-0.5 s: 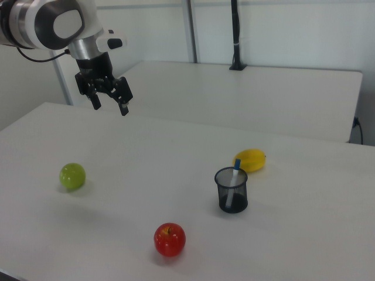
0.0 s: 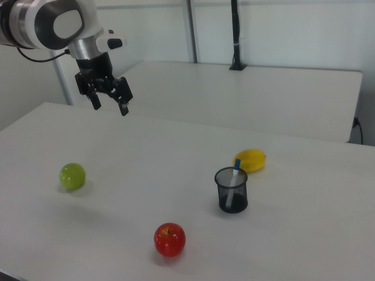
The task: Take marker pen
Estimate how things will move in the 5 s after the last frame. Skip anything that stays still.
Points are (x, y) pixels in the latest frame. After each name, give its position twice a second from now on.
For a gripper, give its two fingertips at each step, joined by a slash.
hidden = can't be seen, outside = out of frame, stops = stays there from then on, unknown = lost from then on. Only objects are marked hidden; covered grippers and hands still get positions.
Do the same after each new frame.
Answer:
blue and white marker pen: (233, 183) (233, 183) (233, 183) (233, 183) (233, 183) (233, 183) (232, 183) (233, 181) (230, 159) (225, 121) (185, 134)
gripper: (125, 115)/(100, 109) (130, 115)/(105, 110) (179, 118)/(155, 110) (219, 133)/(195, 125) (232, 149)/(213, 143) (245, 156)/(230, 152) (245, 162)/(232, 159) (241, 164)/(237, 163) (245, 141)/(240, 140) (234, 96)/(229, 96) (178, 108)/(174, 107)

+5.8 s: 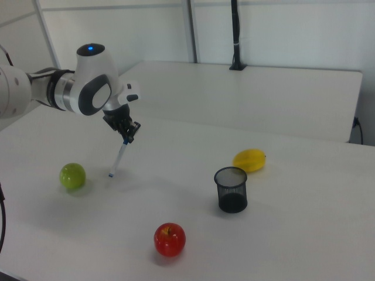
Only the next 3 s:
blue and white marker pen: (119, 157) (116, 166) (114, 172) (119, 174) (122, 175) stops
gripper: (132, 141)/(128, 140) (127, 154)/(123, 153) (128, 159)/(116, 154) (133, 151)/(113, 146) (116, 126)/(94, 119) (91, 109)/(68, 102) (107, 108)/(82, 101)

